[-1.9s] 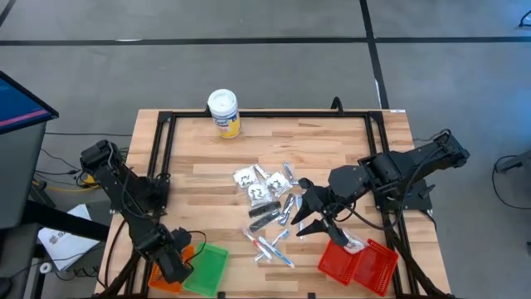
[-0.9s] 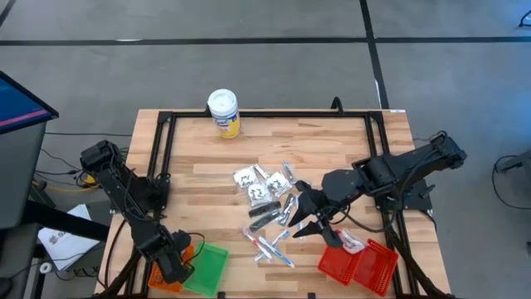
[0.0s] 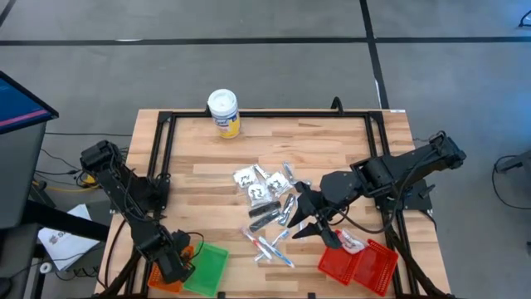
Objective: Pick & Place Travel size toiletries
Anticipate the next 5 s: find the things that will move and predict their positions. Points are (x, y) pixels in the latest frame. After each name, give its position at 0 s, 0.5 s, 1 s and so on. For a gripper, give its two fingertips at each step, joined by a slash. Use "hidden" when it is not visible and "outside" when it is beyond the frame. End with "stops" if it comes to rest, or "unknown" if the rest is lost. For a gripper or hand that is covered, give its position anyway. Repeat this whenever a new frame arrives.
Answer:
robot's left gripper: (170, 267)/(174, 270) (167, 266)/(175, 272) (176, 262)/(183, 265) (187, 254)/(193, 257) (214, 230)/(219, 232) (242, 197)/(245, 200) (264, 196)/(266, 200) (269, 222)/(267, 229) (271, 234)/(268, 241) (278, 242)/(273, 251) (274, 245)/(268, 256)
robot's right gripper: (293, 238)/(289, 228) (293, 237)/(289, 228) (293, 237)/(289, 227) (293, 237)/(289, 227) (292, 234)/(288, 224) (288, 226)/(285, 217) (266, 207)/(265, 199) (250, 200)/(249, 194) (266, 190)/(261, 187) (301, 177)/(293, 175) (298, 179)/(290, 178)

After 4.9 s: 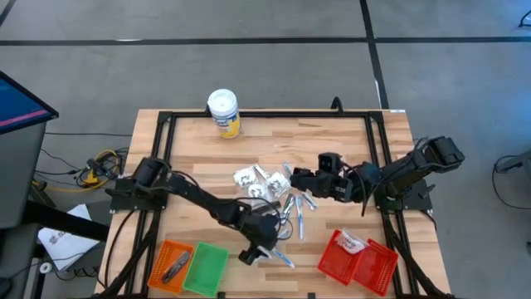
blue wrapped toothbrush: (276, 252) (276, 251) (276, 249) (276, 248) (280, 237) (285, 207) (280, 170) (274, 142) (277, 150) (285, 164) (285, 163)
red wrapped toothbrush: (257, 244) hidden (256, 245) (254, 247) (250, 249) stops
robot's left gripper: (274, 245)/(268, 256) (275, 242)/(271, 252) (274, 239)/(271, 248) (269, 240)/(268, 245) (268, 241)/(268, 241) (276, 202)/(276, 202) (273, 176)/(273, 176) (266, 147)/(266, 148) (268, 160)/(268, 160) (278, 176)/(278, 176) (277, 171)/(277, 171)
robot's right gripper: (298, 179)/(290, 177) (300, 183)/(292, 181) (301, 185)/(293, 183) (301, 185)/(293, 183) (302, 182)/(294, 180) (312, 168)/(302, 166) (340, 149)/(328, 146) (310, 156)/(302, 154) (286, 158)/(281, 156) (286, 159)/(279, 155) (286, 162)/(281, 160)

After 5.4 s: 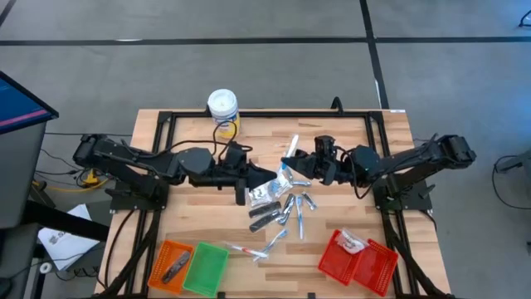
blue wrapped toothbrush: (285, 163) (283, 172) (310, 204) (337, 236) (364, 267) (347, 292) (373, 276) hidden hidden hidden hidden
robot's left gripper: (277, 173)/(277, 174) (265, 165)/(265, 169) (264, 159)/(265, 163) (283, 198)/(283, 203) (283, 210)/(282, 215) (280, 214)/(280, 219) (279, 218)/(278, 223) (276, 224)/(275, 230) (276, 224)/(275, 229) (276, 224)/(275, 230) (274, 230)/(273, 236)
robot's right gripper: (283, 161)/(282, 161) (280, 166)/(280, 166) (304, 191)/(304, 191) (341, 233)/(341, 233) (363, 265)/(362, 264) outside (373, 259)/(373, 259) (386, 250)/(386, 250) (387, 247)/(388, 247) (375, 243)/(375, 243) (375, 248)/(376, 248)

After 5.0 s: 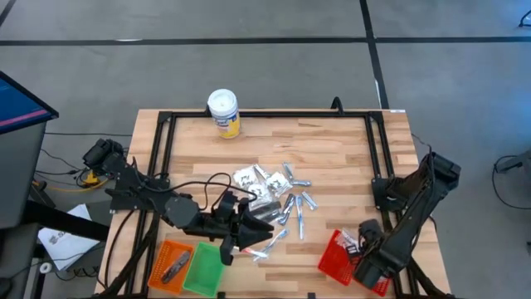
robot's left gripper: (274, 230)/(273, 236) (274, 230)/(273, 236) (275, 228)/(274, 233) (275, 226)/(274, 231) (280, 215)/(280, 220) (278, 210)/(279, 214) (282, 203)/(281, 209) (280, 207)/(281, 212) (265, 200)/(267, 205) (253, 215)/(256, 219) (232, 218)/(235, 221)
robot's right gripper: (375, 248)/(376, 248) (369, 259)/(370, 259) (370, 255)/(373, 255) (370, 252)/(381, 249) (357, 236)/(364, 234) (315, 217)/(319, 213) (304, 196)/(306, 192) (314, 180)/(315, 176) (304, 191)/(305, 187) (298, 197)/(300, 193) (299, 193)/(301, 189)

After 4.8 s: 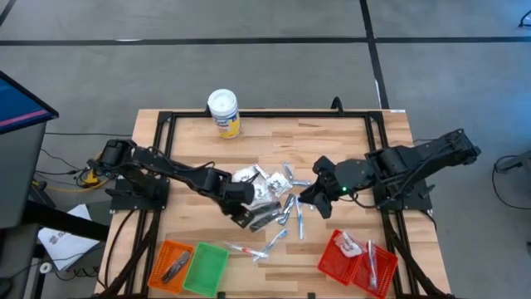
robot's left gripper: (239, 217)/(242, 220) (238, 216)/(241, 219) (244, 181)/(248, 184) (248, 186)/(251, 189) (249, 191)/(252, 194) stops
robot's right gripper: (299, 199)/(301, 195) (299, 187)/(302, 183) (301, 178)/(304, 174) (298, 177)/(300, 172) (302, 184)/(305, 174) (304, 185)/(308, 175) (298, 184)/(301, 174) (301, 184)/(304, 174) (305, 190)/(309, 180) (306, 188)/(308, 184) (308, 190)/(310, 188)

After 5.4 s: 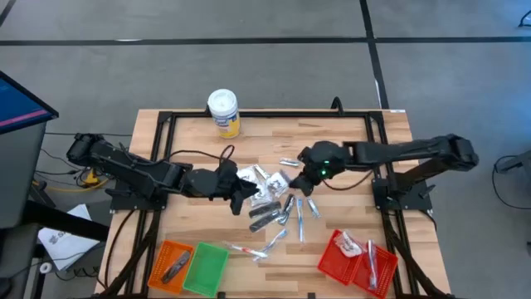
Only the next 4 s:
silver nail clipper: (286, 178) (278, 162) (276, 158) (276, 156) (276, 155) (276, 155) (276, 155) (276, 171) (255, 215)
robot's left gripper: (257, 185)/(260, 189) (265, 174)/(266, 178) (268, 159)/(269, 165) (278, 155)/(278, 160) (279, 158)/(279, 163) (279, 158)/(279, 160) (279, 159)/(279, 159) (277, 174)/(277, 174) (258, 219)/(259, 219)
robot's right gripper: (289, 184)/(290, 182) (276, 170)/(276, 169) (275, 167)/(276, 166) (275, 165)/(276, 165) (275, 165)/(276, 165) (275, 165)/(276, 165) (275, 168)/(276, 165) (289, 185)/(283, 182) (319, 204)/(305, 197)

